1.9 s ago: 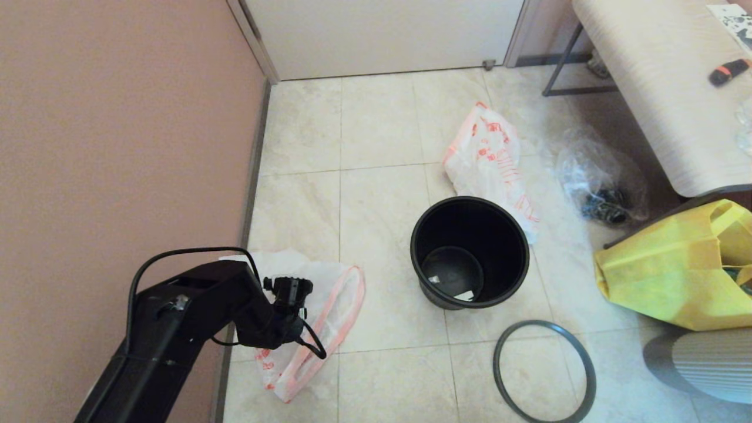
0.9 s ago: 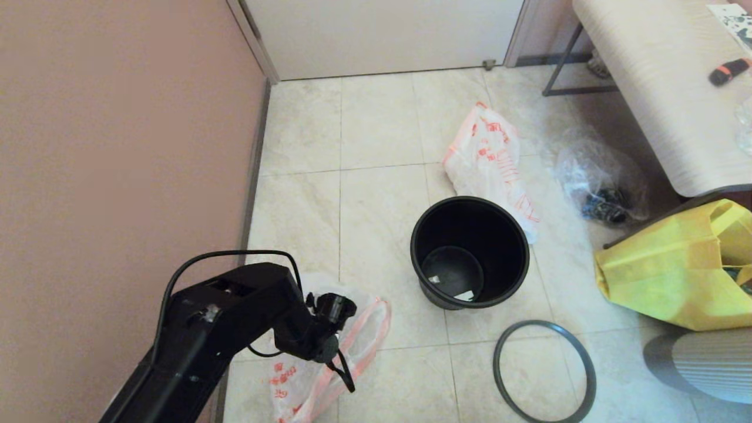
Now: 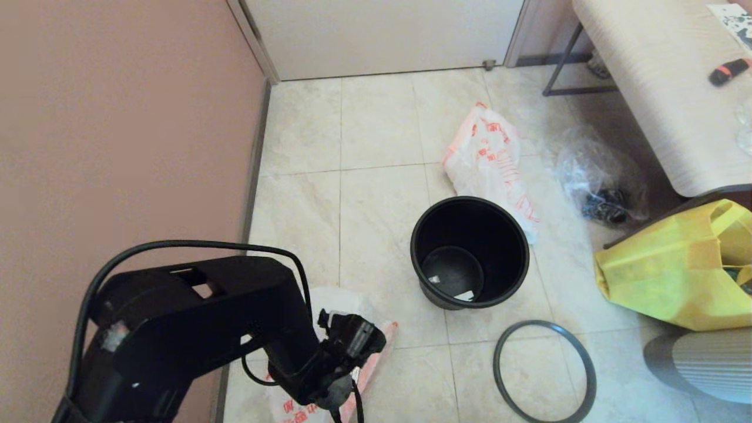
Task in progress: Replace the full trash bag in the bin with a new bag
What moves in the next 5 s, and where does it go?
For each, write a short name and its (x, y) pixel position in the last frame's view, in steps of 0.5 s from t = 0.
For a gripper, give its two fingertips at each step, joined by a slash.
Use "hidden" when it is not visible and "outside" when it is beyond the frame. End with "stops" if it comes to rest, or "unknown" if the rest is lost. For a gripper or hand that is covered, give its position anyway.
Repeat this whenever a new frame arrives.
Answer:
white plastic bag with red print: (329, 357) (355, 364) (357, 364) (357, 364) (357, 364) (356, 366) (353, 367) (351, 368) (350, 365) (347, 353) (343, 334)
robot's left gripper: (326, 365)/(327, 365) (325, 372)/(346, 377) (289, 343)/(329, 340) (269, 331)/(310, 321) (285, 332)/(324, 316) (282, 342)/(323, 330) (280, 342)/(320, 335) (294, 343)/(312, 341) (307, 337)/(308, 336) (301, 322)/(302, 322) (360, 290)/(361, 290)

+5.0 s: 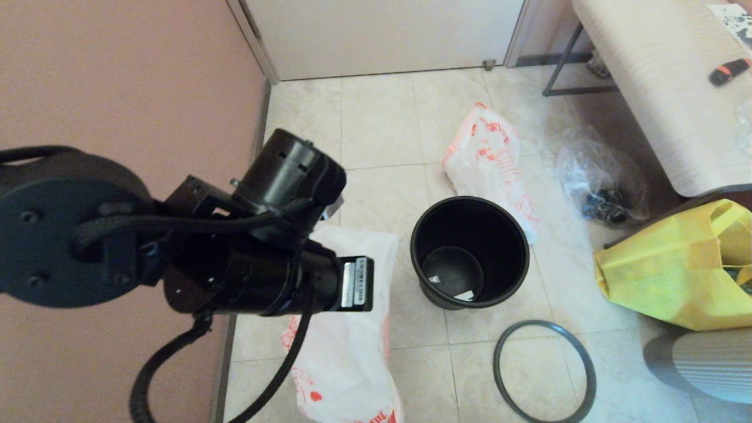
white plastic bag with red print: (343, 334) (399, 318) (435, 301) (438, 291) (438, 289) (441, 289) (444, 290) (446, 292) stops
robot's left gripper: (360, 290)/(361, 290) (473, 249)/(474, 249) (474, 254)/(475, 255) (456, 255)/(457, 255) (455, 255)/(456, 256) (481, 250)/(481, 251) (504, 264)/(504, 264) (511, 257)/(512, 258) (501, 244)/(502, 244) (485, 238)/(508, 248) (476, 228)/(517, 245)

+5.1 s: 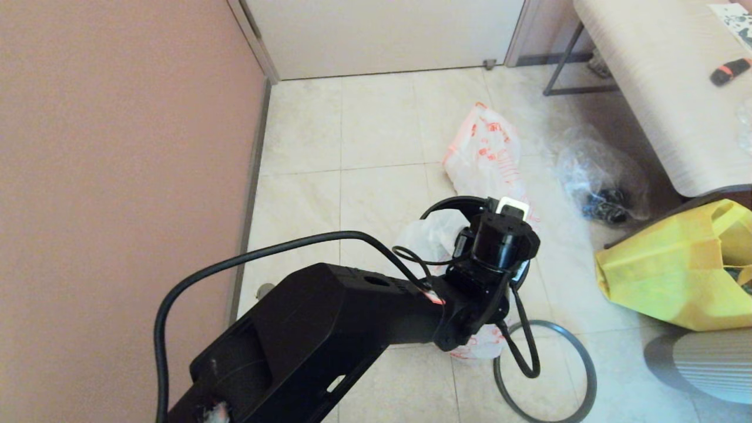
robot's left gripper: (476, 230)/(520, 247) (477, 244)/(530, 266) (475, 248)/(529, 264) (438, 231)/(439, 231) (452, 236)/(453, 236) (446, 249)/(447, 249) (457, 231)/(458, 231) (451, 229)/(452, 229) (417, 238)/(418, 238) (395, 244)/(396, 244) (385, 234)/(386, 234)

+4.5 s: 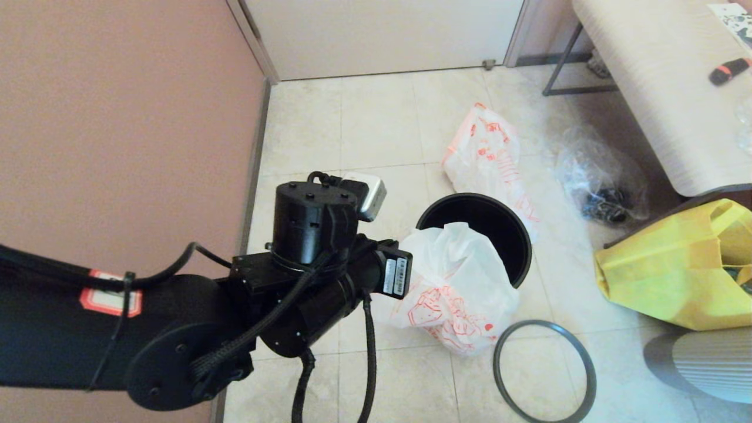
white plastic bag with red print: (447, 289) (447, 289) (447, 289) (447, 289) (446, 293) (441, 326) (421, 366) (395, 374) (381, 365) stops
black trash bin: (472, 250) (472, 250) (472, 250) (472, 250) (471, 254) (458, 278) (431, 310) (403, 318) (392, 311) stops
robot's left gripper: (393, 243)/(394, 243) (385, 234)/(386, 235) (379, 229)/(380, 229) (374, 222)/(375, 223) (372, 222)/(373, 222) (372, 224)/(373, 224) (374, 238)/(375, 238) (368, 236)/(369, 236) (365, 242)/(366, 242) (354, 264)/(355, 265) (381, 308)/(382, 308)
robot's right gripper: outside outside (660, 259)/(661, 258) (540, 242)/(562, 239) (517, 250)/(547, 246) (517, 269)/(523, 268) (482, 300)/(488, 299) (454, 307)/(459, 306) (434, 301)/(456, 295) (456, 309)/(497, 295) (531, 300)/(533, 300)

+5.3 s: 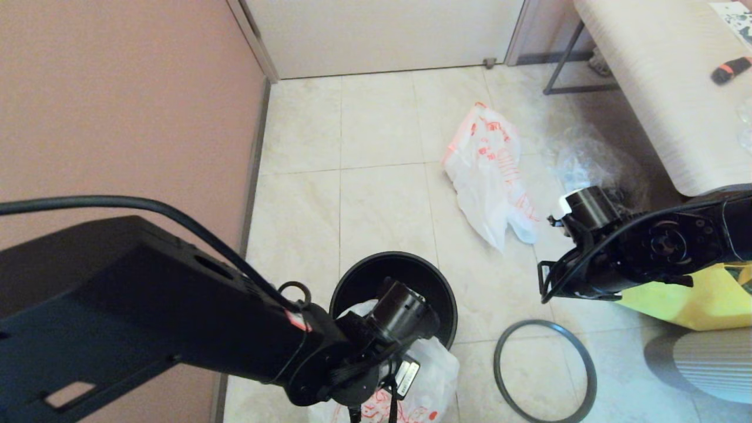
white plastic bag with red print: (381, 365) (381, 371) (377, 374) (382, 367) (390, 357) (390, 356) (390, 355) (390, 355) (391, 354) (395, 353) (400, 353)
robot's left gripper: (389, 352)/(389, 352) (400, 321)/(401, 321) (398, 315)/(398, 316) (389, 308)/(390, 308) (393, 297)/(394, 297) (375, 307)/(376, 308) (317, 377)/(318, 377) (311, 400)/(312, 401) (340, 417)/(341, 418) (364, 375)/(365, 375) (377, 338)/(378, 338)
robot's right gripper: (555, 286)/(556, 286) (567, 276)/(568, 276) (577, 268)/(579, 268) (583, 259)/(584, 259) (587, 261)/(588, 261) (608, 305)/(609, 305) stops

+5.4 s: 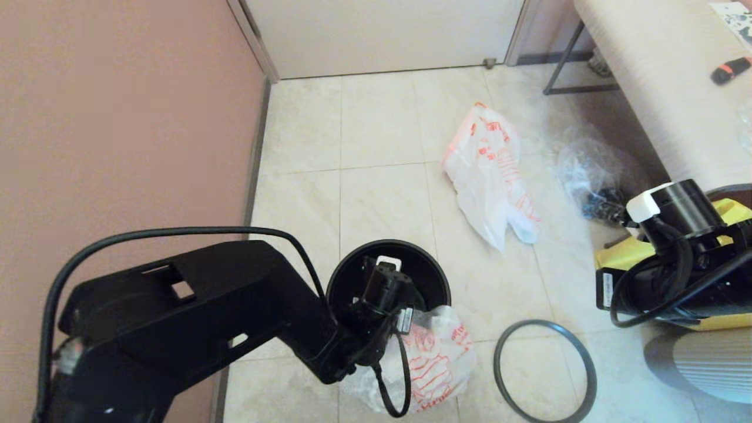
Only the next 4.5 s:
robot's left gripper: (389, 301)/(390, 301) (381, 289)/(382, 289) (377, 291)/(378, 291) (382, 281)/(382, 281) (381, 295)/(382, 295) (376, 297)/(376, 297) (369, 298)/(370, 299) (347, 327)/(348, 327) (303, 392)/(304, 393) (307, 384)/(322, 390)
robot's right gripper: (607, 297)/(608, 298) (607, 280)/(609, 280) (617, 281)/(618, 281) (610, 269)/(612, 269) (599, 269)/(601, 270) (607, 267)/(608, 267) (613, 283)/(615, 284) (614, 292)/(615, 293) (598, 293)/(599, 293) (575, 290)/(576, 290)

